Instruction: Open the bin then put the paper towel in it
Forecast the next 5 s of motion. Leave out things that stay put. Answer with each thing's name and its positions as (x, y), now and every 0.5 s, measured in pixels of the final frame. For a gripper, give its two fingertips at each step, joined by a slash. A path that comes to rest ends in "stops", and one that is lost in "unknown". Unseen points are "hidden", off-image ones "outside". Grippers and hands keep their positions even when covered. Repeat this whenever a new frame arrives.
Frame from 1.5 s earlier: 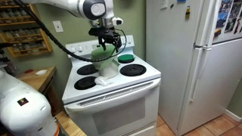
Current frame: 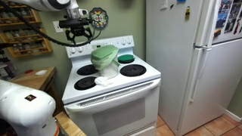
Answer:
gripper: (90, 44)/(77, 46) (90, 45)/(78, 51) (89, 48)/(81, 57) (90, 47)/(83, 56) (92, 50)/(86, 60) (92, 50)/(87, 59) (94, 50)/(90, 59) (96, 50)/(92, 59) (97, 48)/(93, 57) (99, 45)/(95, 54) (101, 38)/(97, 47)

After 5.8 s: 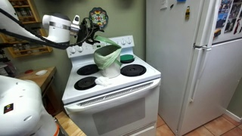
gripper: (104, 32)/(100, 42) (108, 32)/(104, 42) (110, 28)/(106, 36) (113, 24)/(109, 31) (114, 23)/(111, 28) (116, 23)/(112, 27) (115, 21)/(111, 25) (114, 21)/(110, 25) (112, 21)/(108, 26) (106, 27)/(102, 34) (102, 34)/(96, 40)

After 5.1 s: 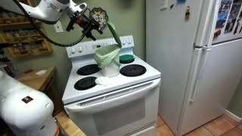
crumpled white paper towel: (103, 81) (103, 81) (103, 81) (103, 81) (103, 81) (103, 81) (103, 81) (101, 80) (97, 72) (96, 58) (100, 45)
gripper: (102, 34)/(96, 40) (95, 41)/(87, 45) (89, 58)/(80, 60) (90, 63)/(81, 66) (94, 72)/(86, 73) (97, 78)/(92, 77) (99, 80)/(96, 78) (99, 76)/(99, 76) (95, 68)/(95, 68) (93, 52)/(93, 52) (98, 39)/(98, 39)

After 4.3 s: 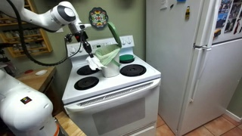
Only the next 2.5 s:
crumpled white paper towel: (95, 63) (99, 49) (103, 47) (104, 50) stops
gripper: (93, 57)/(93, 57) (97, 42)/(97, 42) (101, 42)/(100, 42) (103, 43)/(101, 42) (103, 43)/(99, 42) (101, 42)/(98, 43)

